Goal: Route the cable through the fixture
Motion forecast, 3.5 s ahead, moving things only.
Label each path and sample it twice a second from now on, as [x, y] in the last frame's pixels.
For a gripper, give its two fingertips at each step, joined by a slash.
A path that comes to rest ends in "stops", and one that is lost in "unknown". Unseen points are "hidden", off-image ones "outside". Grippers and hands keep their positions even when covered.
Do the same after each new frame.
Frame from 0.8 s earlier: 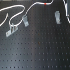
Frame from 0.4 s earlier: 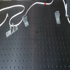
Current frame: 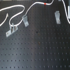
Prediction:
robot gripper: [60, 1]/[59, 0] [59, 5]/[58, 3] [57, 6]/[56, 4] [55, 8]/[55, 6] [54, 10]/[54, 8] [53, 12]/[53, 9] [52, 14]/[52, 12] [52, 14]/[52, 12]

